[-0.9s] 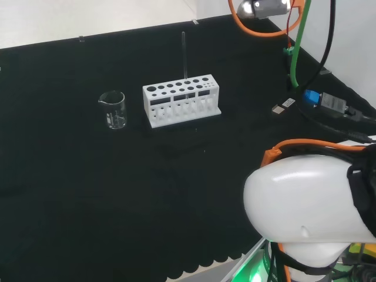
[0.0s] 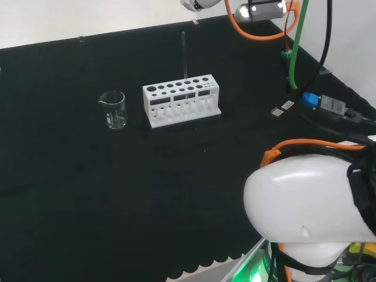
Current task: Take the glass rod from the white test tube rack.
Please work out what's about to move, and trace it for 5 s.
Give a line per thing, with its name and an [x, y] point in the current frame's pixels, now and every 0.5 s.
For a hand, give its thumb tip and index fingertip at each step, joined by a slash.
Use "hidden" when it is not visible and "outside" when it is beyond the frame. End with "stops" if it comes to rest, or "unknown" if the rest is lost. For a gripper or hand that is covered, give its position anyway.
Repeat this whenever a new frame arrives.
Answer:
robot hand: [186, 4]/[188, 0] [194, 2]/[196, 0] [196, 3]/[198, 0] [194, 3]/[196, 0] [186, 2]/[189, 0] [180, 3]/[183, 0] [172, 7]/[175, 0] [167, 7]/[171, 0] [170, 15]/[174, 0] [176, 22]/[178, 0] [176, 26]/[177, 1]

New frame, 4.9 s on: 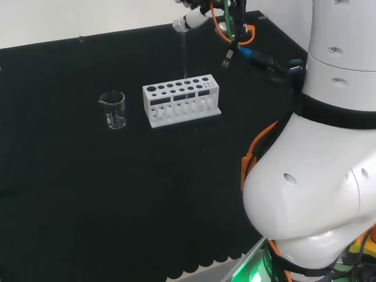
clear glass rod: [185, 69] [185, 69] [185, 69] [185, 69] [185, 69] [185, 69] [185, 68] [185, 63] [185, 58] [184, 52] [183, 40]
robot hand: [177, 25]/[178, 0] [175, 30]/[175, 6] [175, 36]/[174, 16] [175, 41]/[174, 26] [177, 46]/[175, 37] [180, 46]/[178, 40] [180, 45]/[178, 39] [181, 40]/[178, 34] [182, 34]/[178, 28] [183, 28]/[179, 21] [183, 16]/[179, 9]

